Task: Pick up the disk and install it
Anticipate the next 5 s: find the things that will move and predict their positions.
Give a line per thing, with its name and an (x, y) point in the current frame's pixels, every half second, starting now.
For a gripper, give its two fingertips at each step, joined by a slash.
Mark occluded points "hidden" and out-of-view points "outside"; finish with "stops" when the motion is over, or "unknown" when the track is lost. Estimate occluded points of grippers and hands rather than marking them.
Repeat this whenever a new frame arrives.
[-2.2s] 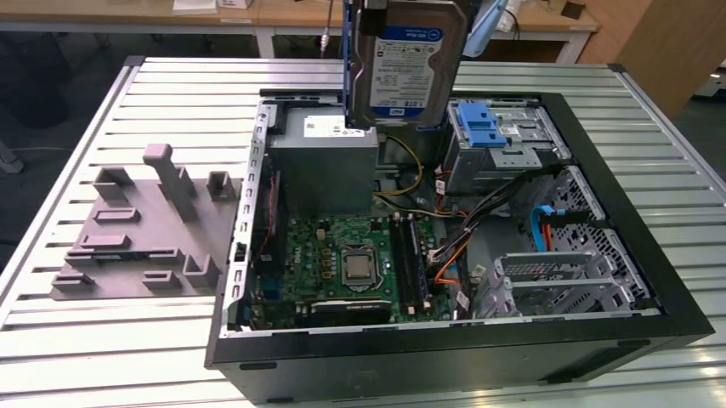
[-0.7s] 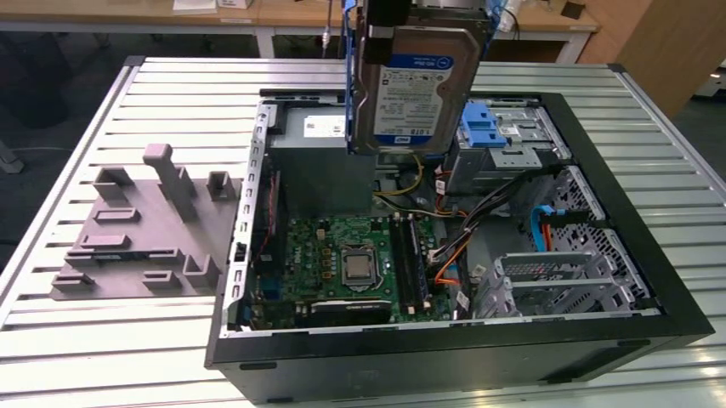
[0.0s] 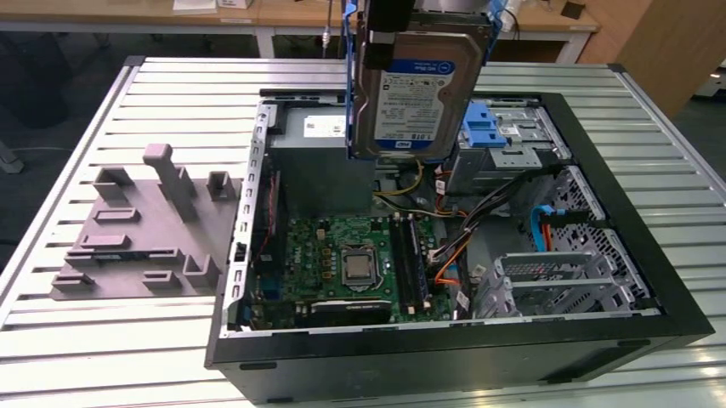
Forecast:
hard disk in blue caddy: (415, 87) (415, 88) (415, 88) (415, 89) (415, 89) (415, 90) (416, 92) (418, 97) (421, 101) (426, 104) (431, 108)
gripper: (382, 52)/(384, 69) (382, 52)/(384, 70) (382, 53)/(384, 71) (382, 53)/(384, 71) (382, 54)/(384, 72) (382, 54)/(384, 72) (382, 55)/(384, 73) (383, 61)/(385, 80) (384, 67)/(387, 87) (392, 68)/(395, 88) (395, 70)/(398, 90)

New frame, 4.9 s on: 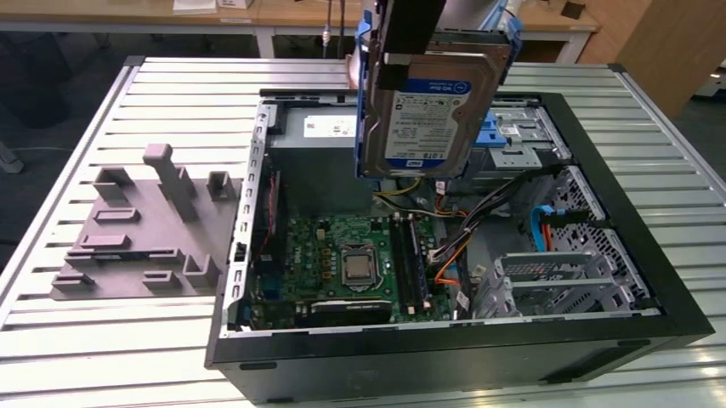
hard disk in blue caddy: (430, 107) (433, 114) (436, 122) (437, 124) (437, 125) (437, 125) (437, 125) (438, 126) (443, 131) (449, 137) (460, 146)
gripper: (394, 69)/(397, 89) (396, 76)/(399, 96) (398, 84)/(401, 106) (399, 86)/(402, 108) (399, 86)/(402, 108) (399, 87)/(402, 108) (399, 88)/(403, 109) (399, 88)/(403, 110) (399, 88)/(403, 110) (402, 99)/(406, 122) (427, 102)/(432, 125)

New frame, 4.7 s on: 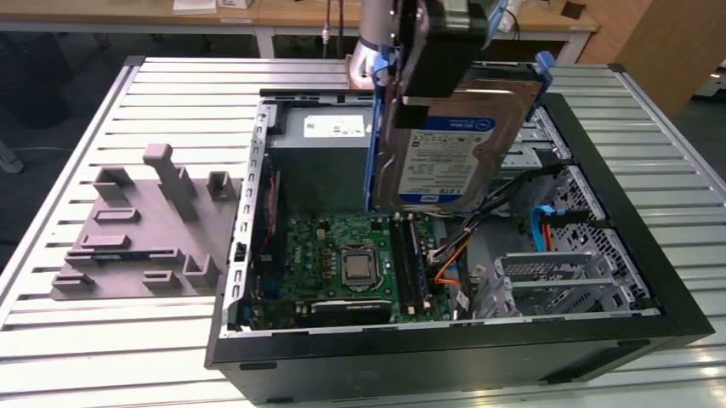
hard disk in blue caddy: (451, 139) (466, 150) (480, 160) (492, 167) (504, 173) (516, 180) (528, 187) (541, 194) (554, 202) (568, 209) (584, 212)
gripper: (410, 101)/(415, 124) (434, 104)/(439, 127) (439, 121)/(446, 146) (444, 138)/(451, 165) (457, 143)/(465, 170) (480, 146)/(488, 173) (489, 151)/(498, 178) (501, 160)/(511, 188) (519, 167)/(530, 195) (539, 172)/(551, 200) (557, 174)/(570, 202)

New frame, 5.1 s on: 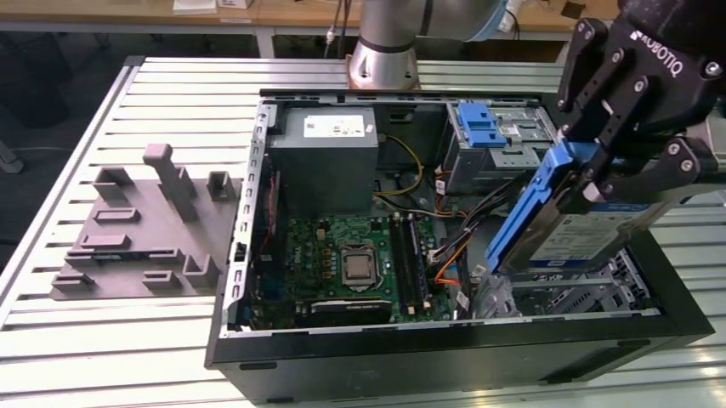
hard disk in blue caddy: (588, 212) (597, 213) (600, 213) (599, 213) (600, 215) (601, 216) (600, 219) (598, 221) (594, 224) (591, 228) (590, 229)
gripper: (560, 174)/(574, 202) (571, 175)/(585, 203) (574, 175)/(588, 202) (573, 177)/(588, 203) (578, 178)/(593, 205) (580, 180)/(595, 206) (580, 182)/(595, 208) (577, 186)/(592, 212) (573, 191)/(587, 217) (570, 196)/(583, 222) (569, 197)/(583, 222)

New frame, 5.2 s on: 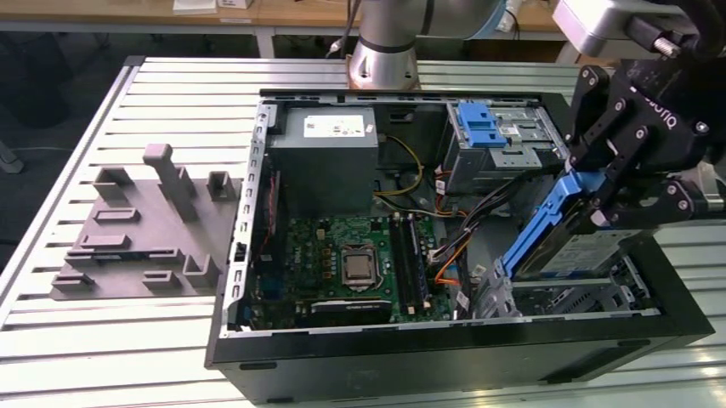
hard disk in blue caddy: (590, 229) (577, 243) (563, 257) (550, 271) (537, 284) stops
gripper: (569, 197)/(583, 223) (565, 202)/(579, 228) (562, 206)/(575, 232) (562, 206)/(575, 232) (559, 201)/(578, 239) (555, 207)/(573, 244) (553, 221)/(564, 243) (553, 234)/(556, 240) (553, 239)/(553, 239) stops

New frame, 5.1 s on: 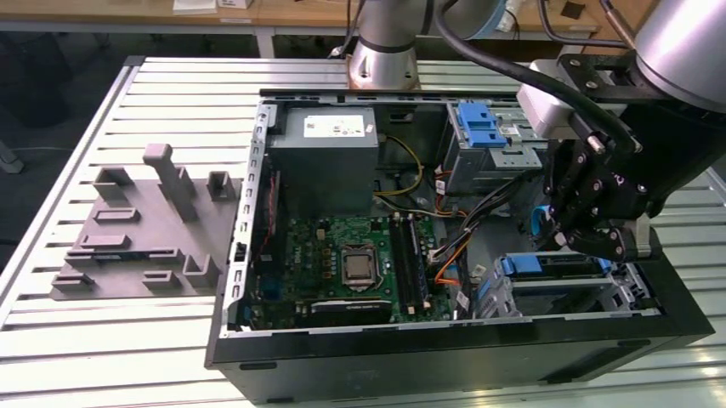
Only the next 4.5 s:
gripper: (551, 241)/(551, 241) (551, 241)/(551, 241) (554, 241)/(554, 241) (568, 240)/(568, 241) (588, 240)/(588, 240) (604, 239)/(604, 239) (609, 237)/(609, 237) (602, 225)/(602, 225) (594, 212)/(594, 213) (593, 210)/(593, 210)

